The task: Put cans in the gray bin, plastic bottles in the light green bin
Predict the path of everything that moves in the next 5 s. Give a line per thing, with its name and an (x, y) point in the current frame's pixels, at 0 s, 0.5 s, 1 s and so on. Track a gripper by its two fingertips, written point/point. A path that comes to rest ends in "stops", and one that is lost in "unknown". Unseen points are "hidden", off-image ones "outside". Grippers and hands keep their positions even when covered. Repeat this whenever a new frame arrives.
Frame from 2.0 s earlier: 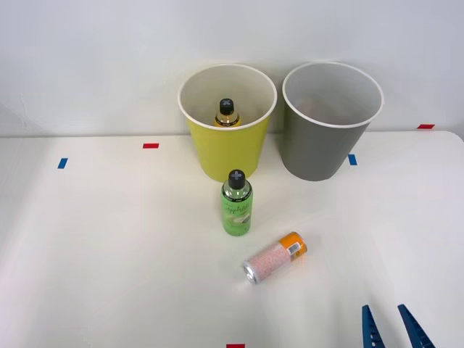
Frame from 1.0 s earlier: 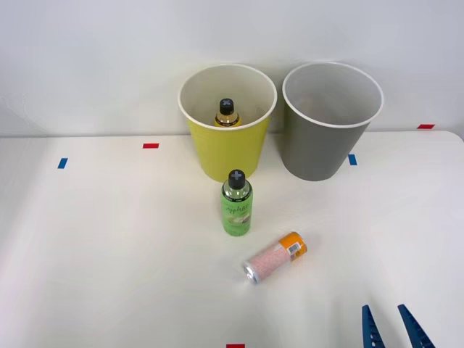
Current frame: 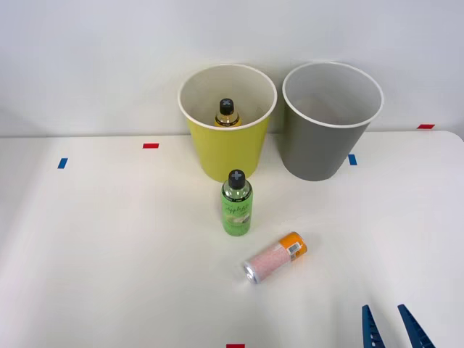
robot's right gripper: (369, 310)/(400, 309) (368, 315)/(399, 315) (374, 284)/(406, 288) (369, 260)/(401, 269) (368, 259)/(398, 274) (360, 266)/(388, 288) (336, 259)/(363, 283) (313, 253)/(336, 279) (289, 241)/(319, 273) (277, 237)/(312, 275) (272, 231)/(303, 269)

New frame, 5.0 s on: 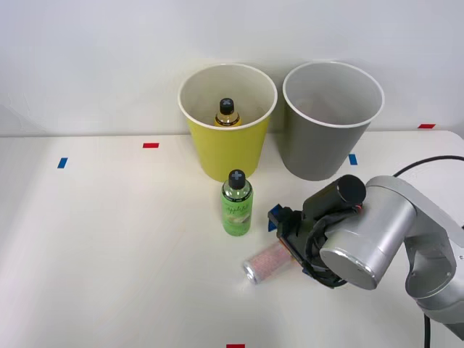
pink and orange can: (276, 258) (276, 258) (277, 259) (286, 258) (302, 241) (319, 190) (336, 139) (339, 68) (348, 35) (351, 38) hidden
robot's right gripper: (272, 231)/(303, 269) (272, 236)/(303, 273) (271, 236)/(299, 266) (287, 250)/(291, 253) (309, 241)/(309, 242) (343, 200)/(344, 200) (346, 134)/(347, 134) (337, 46)/(337, 46) (348, 16)/(349, 17) (347, 20)/(358, 22) (332, 20)/(373, 31)

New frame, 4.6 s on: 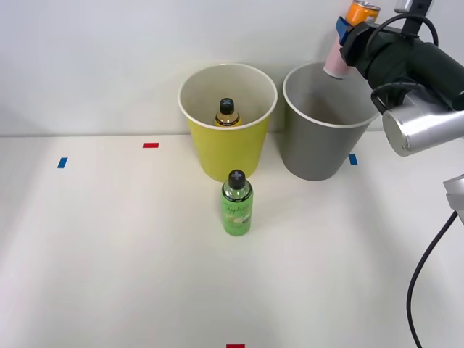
robot's right gripper: (344, 20)/(363, 23) (333, 20)/(373, 31) (350, 29)/(394, 37) (380, 95)/(424, 99) (408, 178)/(451, 183) (412, 229)/(456, 241) (401, 248)/(453, 260) (369, 269)/(420, 276) (351, 284)/(403, 284) (347, 303)/(402, 297) (352, 306)/(408, 302)

